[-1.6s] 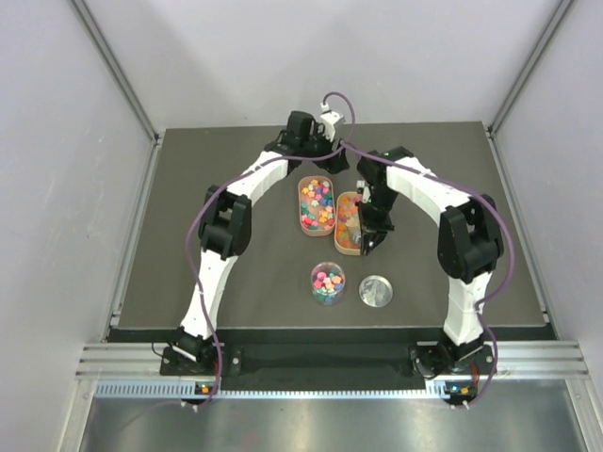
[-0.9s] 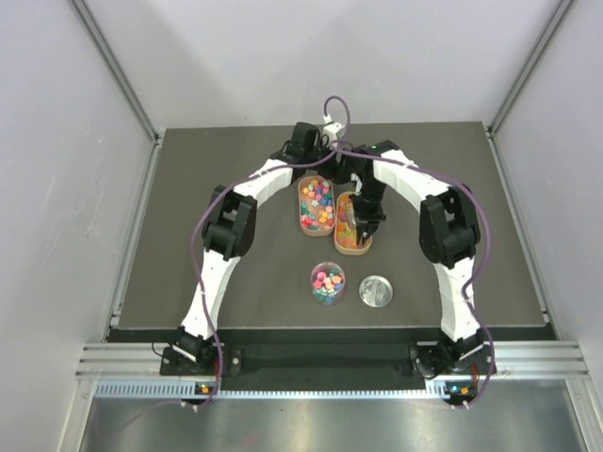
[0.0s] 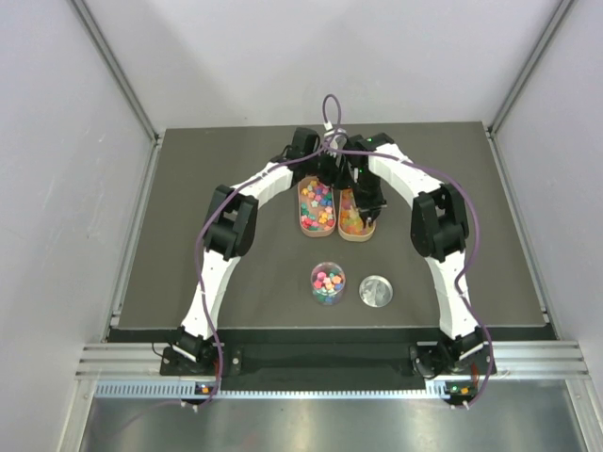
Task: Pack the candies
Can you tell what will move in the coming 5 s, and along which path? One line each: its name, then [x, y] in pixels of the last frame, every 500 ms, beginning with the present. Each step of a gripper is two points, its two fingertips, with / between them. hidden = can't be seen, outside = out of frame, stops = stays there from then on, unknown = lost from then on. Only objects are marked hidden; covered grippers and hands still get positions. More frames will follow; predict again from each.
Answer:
metal scoop: [361, 202] [363, 199] [364, 197] [363, 197] [363, 198] [363, 199] [362, 198] [360, 187] [356, 201] [348, 251] [341, 271]
robot's left gripper: [346, 181]/[357, 187] [348, 182]/[357, 188] [332, 174]/[347, 181] [296, 161]/[314, 166] [268, 153]/[287, 158] [265, 164]/[284, 170] [264, 164]/[283, 171] [261, 160]/[281, 168] [252, 163]/[273, 172] [241, 175]/[262, 184] [237, 187]/[259, 195]
robot's right gripper: [367, 226]/[369, 226] [374, 222]/[376, 221] [374, 220]/[376, 220] [372, 223]/[374, 222] [373, 228]/[375, 227] [371, 230]/[373, 230] [369, 231]/[371, 231] [372, 216]/[374, 215] [385, 225]/[387, 223] [388, 251]/[388, 248] [387, 250]/[386, 247]

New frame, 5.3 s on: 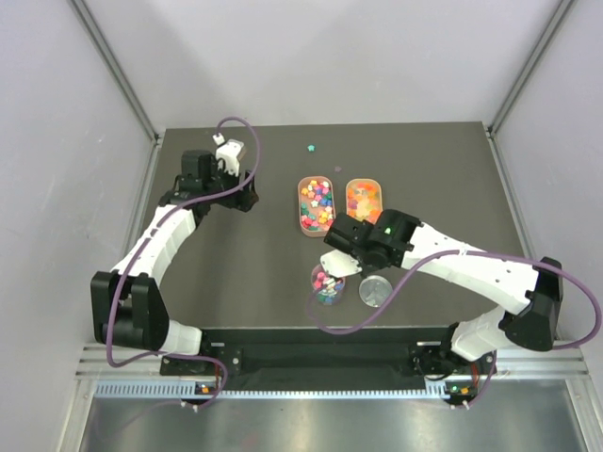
tray of opaque multicoloured candies: [317, 205] [317, 205] [317, 205] [317, 205] [317, 205] [318, 205] [325, 207] [338, 210] stops
tray of translucent orange candies: [364, 209] [364, 209] [364, 209] [364, 209] [364, 209] [364, 209] [367, 209] [374, 209] stops
metal scoop: [337, 274] [338, 273] [340, 244] [338, 201] [351, 184] [378, 184] [376, 192] [373, 191] [369, 176] [360, 164] [341, 170]
robot's left gripper: [235, 190]/[257, 198] [234, 189]/[256, 196] [243, 168]/[263, 175] [261, 194]/[275, 195] [273, 191]/[285, 190] [277, 191]/[289, 192] [300, 205]/[310, 208] [311, 215]/[320, 219] [313, 217]/[323, 222] [290, 208]/[302, 212] [282, 171]/[295, 174]
robot's right gripper: [389, 243]/[388, 241] [391, 239]/[390, 237] [401, 215]/[400, 212] [388, 177]/[387, 175] [411, 160]/[411, 158] [444, 190]/[444, 188] [436, 196]/[436, 194] [428, 198]/[429, 196] [427, 195]/[428, 192] [402, 185]/[403, 183] [367, 182]/[369, 180]

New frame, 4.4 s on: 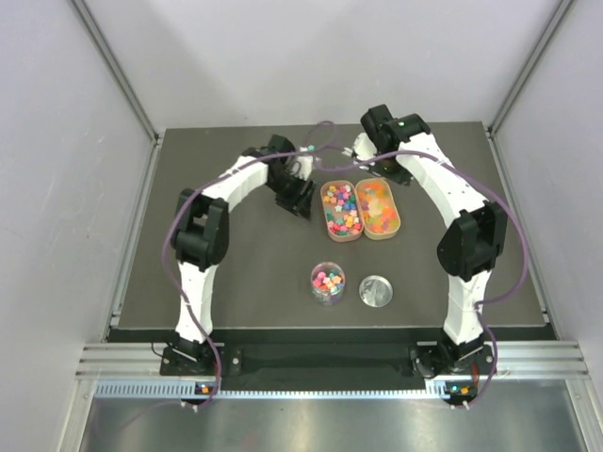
metal scoop: [363, 163] [344, 169] [325, 175] [323, 183] [339, 194] [361, 207] [372, 220] [365, 230] stops
robot's left gripper: [298, 214]/[309, 219] [277, 175]/[292, 179] [293, 154]/[302, 157] [302, 167]/[310, 169] [309, 171]/[318, 175] [269, 166]/[283, 168] [279, 168]/[292, 171] [286, 168]/[299, 171] [287, 171]/[301, 173] [289, 172]/[301, 174] [286, 180]/[299, 182]
robot's right gripper: [408, 183]/[409, 181] [372, 178]/[373, 176] [347, 198]/[348, 196] [348, 187]/[349, 184] [340, 175]/[342, 172] [381, 203]/[383, 201] [371, 215]/[373, 214] [369, 222]/[371, 221] [366, 218]/[368, 217] stops

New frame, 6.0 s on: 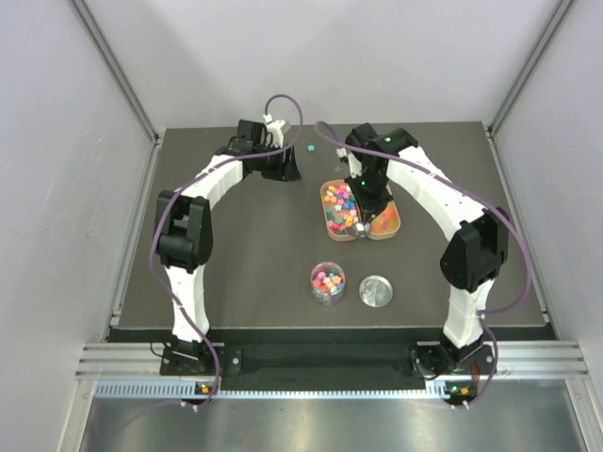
tray of opaque multicoloured candies: [341, 211] [341, 211] [337, 214] [334, 215] [329, 207] [335, 201] [343, 207] [343, 207] [343, 209] [344, 215] [344, 219]
metal scoop: [361, 228] [357, 227] [346, 230] [336, 228] [329, 217] [335, 211] [346, 213] [345, 208] [346, 218] [343, 219] [341, 216]
robot's left gripper: [288, 176]/[301, 178] [283, 188]/[297, 190] [276, 183]/[290, 186] [274, 185]/[288, 187] [275, 185]/[289, 187] [293, 203]/[306, 205] [303, 192]/[316, 193] [307, 167]/[322, 170] [321, 170]/[337, 174] [323, 181]/[338, 184] [322, 182]/[337, 185]
robot's right gripper: [366, 222]/[368, 221] [362, 224]/[364, 223] [351, 235]/[353, 234] [346, 240]/[349, 239] [341, 233]/[343, 232] [348, 231]/[351, 231] [362, 235]/[364, 235] [357, 226]/[359, 225] [360, 240]/[362, 240] [353, 238]/[355, 237] [351, 241]/[353, 241]

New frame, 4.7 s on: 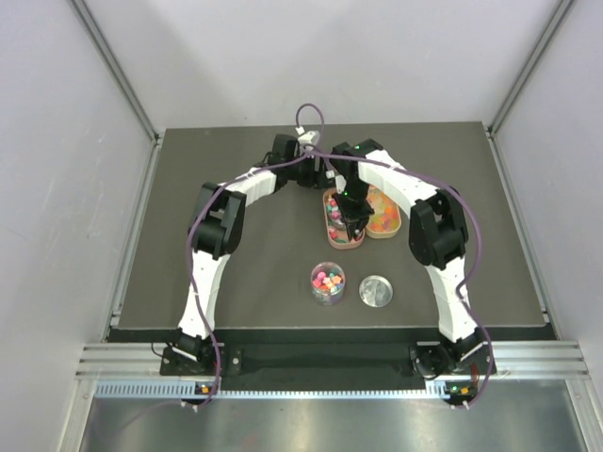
metal scoop: [341, 218] [341, 214] [340, 211] [341, 210] [342, 207] [343, 206] [343, 202] [343, 199] [346, 227] [349, 258] [350, 279]
robot's left gripper: [322, 182]/[337, 185] [322, 183]/[337, 186] [321, 183]/[336, 186] [319, 182]/[334, 184] [289, 162]/[305, 164] [280, 170]/[297, 173] [263, 170]/[281, 175] [253, 165]/[272, 171] [251, 155]/[269, 162] [250, 164]/[268, 173] [246, 181]/[264, 191]
robot's right gripper: [352, 239]/[354, 238] [349, 240]/[351, 240] [350, 237]/[352, 237] [349, 241]/[351, 241] [350, 245]/[352, 245] [350, 244]/[352, 244] [351, 239]/[353, 239] [351, 237]/[353, 236] [359, 223]/[361, 221] [389, 264]/[390, 261] [400, 282]/[400, 280]

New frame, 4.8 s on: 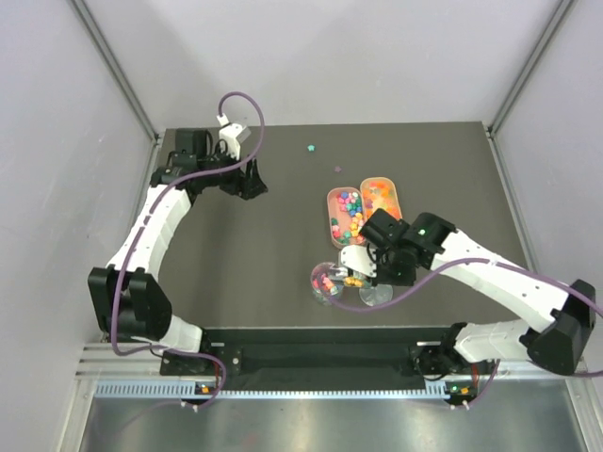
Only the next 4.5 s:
metal scoop: [351, 279] [349, 278] [346, 275] [342, 272] [338, 276] [337, 275] [357, 258] [423, 203] [426, 194] [433, 196]
robot's left gripper: [249, 180]/[267, 188] [241, 190]/[261, 200] [236, 191]/[256, 202] [232, 195]/[253, 204] [231, 194]/[252, 202] [230, 193]/[251, 201] [232, 190]/[253, 198] [238, 176]/[257, 186] [240, 176]/[259, 186] [244, 167]/[264, 177]
robot's right gripper: [397, 281]/[397, 279] [396, 270]/[396, 267] [402, 258]/[402, 255] [400, 246]/[399, 244] [394, 246]/[392, 244] [393, 239]/[392, 237] [399, 238]/[398, 235] [452, 243]/[454, 241] [433, 216]/[443, 213] [422, 240]/[429, 230]

